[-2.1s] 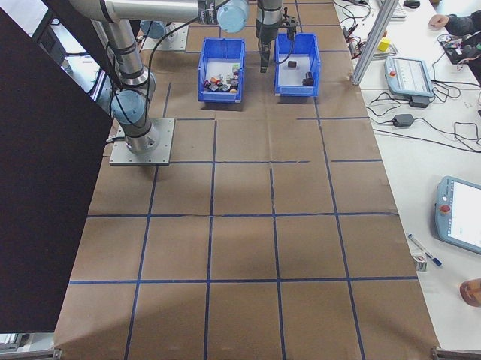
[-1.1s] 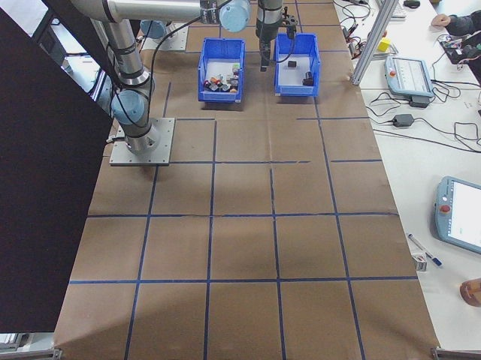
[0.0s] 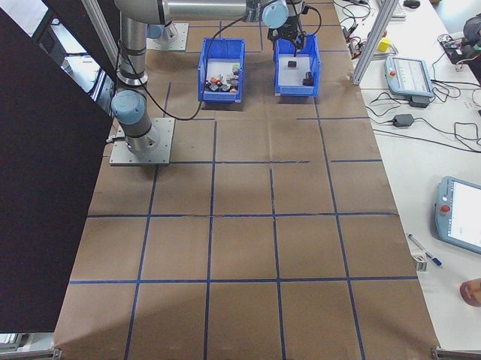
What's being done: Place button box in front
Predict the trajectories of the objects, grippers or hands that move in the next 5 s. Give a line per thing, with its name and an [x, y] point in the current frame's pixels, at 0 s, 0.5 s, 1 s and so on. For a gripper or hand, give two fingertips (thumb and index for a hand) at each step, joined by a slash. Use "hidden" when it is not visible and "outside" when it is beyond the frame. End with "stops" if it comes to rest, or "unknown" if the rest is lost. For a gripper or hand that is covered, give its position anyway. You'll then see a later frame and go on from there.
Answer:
blue bin with colored buttons: [222, 70] [222, 70] [222, 70] [222, 70] [222, 70] [222, 70] [230, 64] [242, 56] [265, 41] [276, 48] [285, 57]
blue bin with black parts: [297, 65] [297, 65] [297, 65] [297, 65] [297, 65] [298, 65] [308, 69] [315, 78] [317, 99] [307, 108] [296, 116]
left gripper: outside outside outside [198, 49]/[217, 49] [197, 56]/[215, 55] [197, 63]/[212, 62] [206, 56]/[214, 56] [219, 46]/[222, 46] [243, 26]/[246, 26] [255, 31]/[259, 31] [266, 39]/[270, 39]
right gripper: [295, 55]/[276, 49] [293, 51]/[274, 47] [291, 48]/[272, 46] [289, 46]/[270, 46] [285, 51]/[273, 51] [280, 56]/[276, 55] [289, 60]/[285, 59] [296, 67]/[292, 66] [296, 85]/[292, 84] [285, 95]/[282, 94] [273, 103]/[269, 103]

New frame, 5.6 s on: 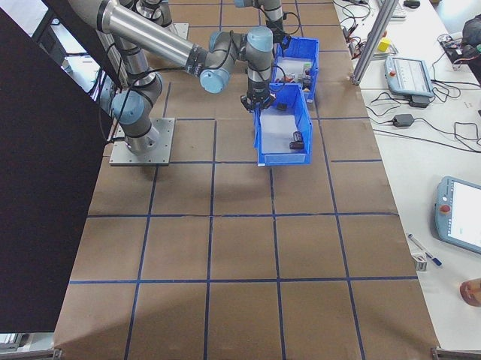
blue bin with black parts: [283, 124] [271, 123] [260, 121] [249, 119] [242, 106] [235, 92] [231, 82] [229, 78] [228, 74] [226, 78] [225, 79]
right gripper: [259, 114]/[255, 114] [248, 112]/[245, 112] [238, 109]/[234, 109] [227, 107]/[224, 107] [221, 94]/[218, 94] [215, 81]/[212, 81] [211, 72]/[208, 72] [210, 69]/[207, 69] [208, 66]/[205, 66] [212, 68]/[202, 68] [224, 60]/[208, 60]

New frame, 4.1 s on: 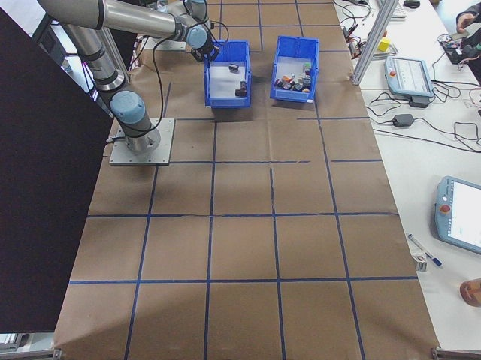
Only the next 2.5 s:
right gripper: [208, 66]/[205, 66] [212, 69]/[202, 69] [225, 58]/[209, 58] [239, 50]/[220, 49] [249, 58]/[239, 52] [260, 66]/[257, 56]
human hand: [467, 22]/[473, 15] outside outside [471, 33]/[465, 33] stops

